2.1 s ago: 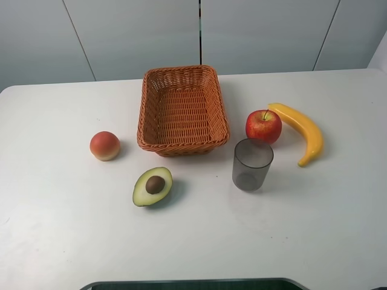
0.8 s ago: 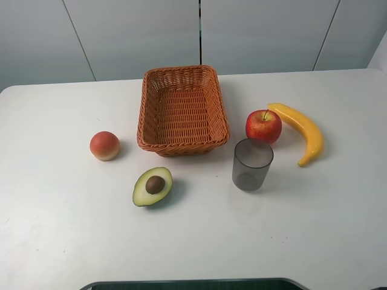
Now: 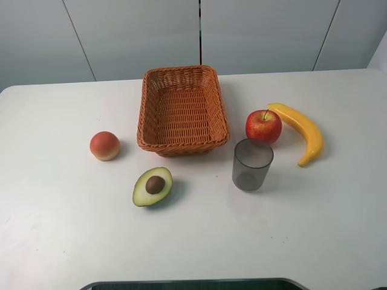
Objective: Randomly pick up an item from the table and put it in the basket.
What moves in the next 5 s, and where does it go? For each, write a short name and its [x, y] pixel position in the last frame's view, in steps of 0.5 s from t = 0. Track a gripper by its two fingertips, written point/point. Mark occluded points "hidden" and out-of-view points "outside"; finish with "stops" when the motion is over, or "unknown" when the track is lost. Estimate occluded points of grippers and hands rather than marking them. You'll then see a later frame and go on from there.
black robot gripper: outside outside outside [271, 145]/[309, 131] [205, 181]/[247, 155] [141, 215]/[188, 178] [136, 185]/[191, 180] [131, 178]/[184, 183] [130, 179]/[181, 185] [132, 180]/[177, 187] [136, 186]/[171, 192]

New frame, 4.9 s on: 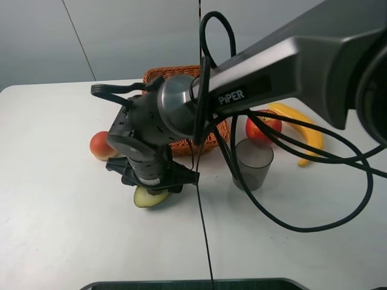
avocado half with brown pit: [153, 188] [153, 193] [163, 158] [173, 121] [182, 102] [188, 102] [196, 109] [181, 128] [190, 124] stops
black robot gripper: [137, 185]/[171, 191] [135, 190]/[171, 194] [146, 156]/[181, 156] [156, 120]/[191, 116] [162, 104]/[199, 95] [163, 108]/[206, 95] [162, 104]/[214, 86] [182, 86]/[236, 75] [244, 85]/[301, 80] outside outside

